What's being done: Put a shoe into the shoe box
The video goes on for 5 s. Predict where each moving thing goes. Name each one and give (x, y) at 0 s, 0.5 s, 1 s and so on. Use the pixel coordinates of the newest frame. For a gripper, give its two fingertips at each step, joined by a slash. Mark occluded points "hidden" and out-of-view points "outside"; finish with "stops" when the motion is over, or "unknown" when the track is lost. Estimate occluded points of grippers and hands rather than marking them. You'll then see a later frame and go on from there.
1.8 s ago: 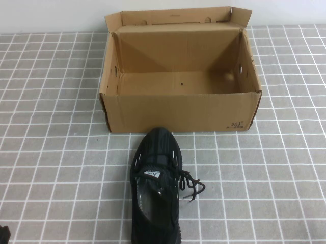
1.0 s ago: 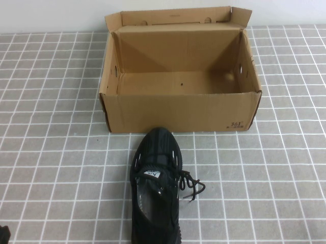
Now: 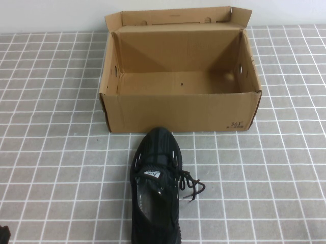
black lace-up shoe: (157, 189) (157, 189) (157, 189) (157, 189) (157, 189) (157, 189) (157, 189) (158, 189) (156, 195) (152, 194) (153, 174)
robot's right gripper: outside outside outside (321, 178)/(321, 178) (200, 184)/(200, 184) (150, 195)/(156, 170) (151, 189)/(154, 164) (153, 180)/(154, 168) (154, 172)/(154, 171) (148, 162)/(149, 161) (149, 126)/(149, 125)

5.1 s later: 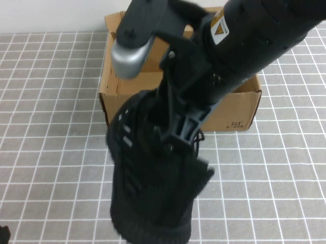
black lace-up shoe: (154, 169) (137, 82) (173, 58) (189, 57) (184, 63) (182, 65) (180, 66) (180, 66) (179, 66) (177, 66) (176, 66)
brown cardboard shoe box: (180, 73) (180, 73) (180, 73) (184, 73) stops
robot's left gripper: (3, 232)/(3, 232) (3, 232)/(3, 232) (3, 232)/(3, 232) (3, 232)/(3, 232) (3, 232)/(3, 232) (1, 232)/(1, 232) outside outside (98, 49)/(98, 49) (132, 43)/(143, 74) (144, 31)/(160, 61)
robot's right gripper: (155, 116)/(155, 115) (158, 43)/(159, 43) (189, 23)/(189, 23) (202, 37)/(203, 37) (198, 42)/(199, 42) (197, 42)/(197, 42) (195, 43)/(196, 43) (194, 43)/(195, 43) (193, 44)/(193, 44) (191, 42)/(192, 42) (190, 42)/(191, 42)

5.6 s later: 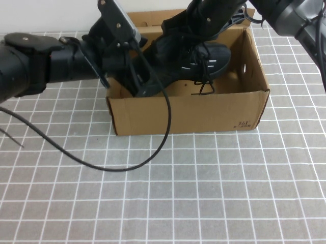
black lace-up shoe: (174, 65) (177, 63) (178, 57) (172, 52) (176, 48) (184, 64) (183, 51) (184, 58) (186, 62) (184, 68) (178, 76)
robot's left gripper: (146, 43)/(163, 69) (153, 38)/(168, 63) (159, 42)/(162, 46) (151, 34)/(153, 38) (161, 23)/(163, 26) (165, 35)/(167, 38) (165, 30)/(166, 32) (167, 40)/(168, 42) (169, 45)/(170, 47) (163, 45)/(165, 47) (159, 40)/(167, 50)
robot's right gripper: (188, 43)/(189, 43) (188, 42)/(189, 42) (187, 38)/(188, 38) (179, 33)/(194, 30) outside outside outside outside outside outside outside

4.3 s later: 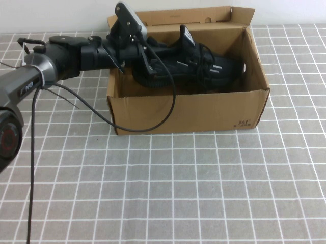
black lace-up shoe: (186, 64) (181, 73) (178, 76) stops
robot's left gripper: (167, 47)/(168, 49) (160, 40)/(168, 49) (153, 16)/(162, 24) outside (92, 3)/(92, 3) outside outside outside stops

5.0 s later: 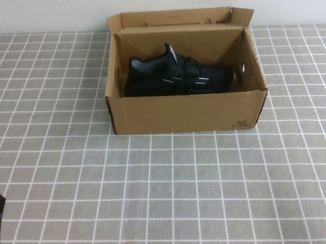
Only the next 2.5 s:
robot's left gripper: outside outside outside outside outside (9, 232)/(9, 232)

